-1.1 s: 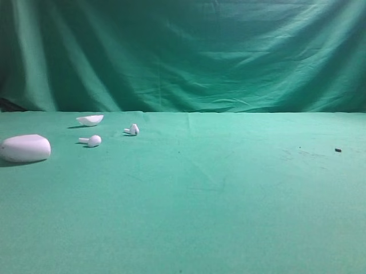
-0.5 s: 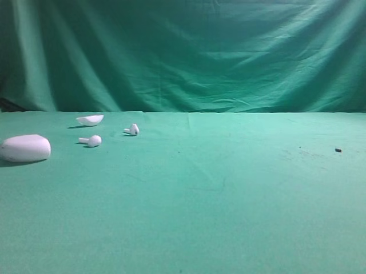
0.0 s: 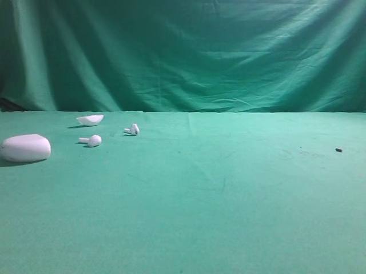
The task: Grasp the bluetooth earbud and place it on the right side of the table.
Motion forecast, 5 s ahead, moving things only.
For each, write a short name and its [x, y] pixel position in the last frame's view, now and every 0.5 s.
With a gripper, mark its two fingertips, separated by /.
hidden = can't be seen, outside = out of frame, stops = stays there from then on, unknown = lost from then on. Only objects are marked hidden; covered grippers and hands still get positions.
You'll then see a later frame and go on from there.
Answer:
black robot gripper: outside outside outside [200, 47]/[217, 47] [127, 104]/[166, 100] [116, 133]/[154, 130] [124, 135]/[146, 133] [130, 134]/[141, 132] outside outside [363, 135]/[365, 135]

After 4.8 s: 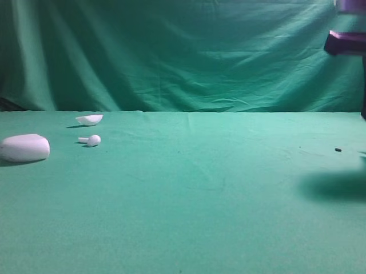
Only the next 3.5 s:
black robot gripper: [365, 120]/[365, 120] [361, 150]/[365, 150] outside outside outside outside outside outside

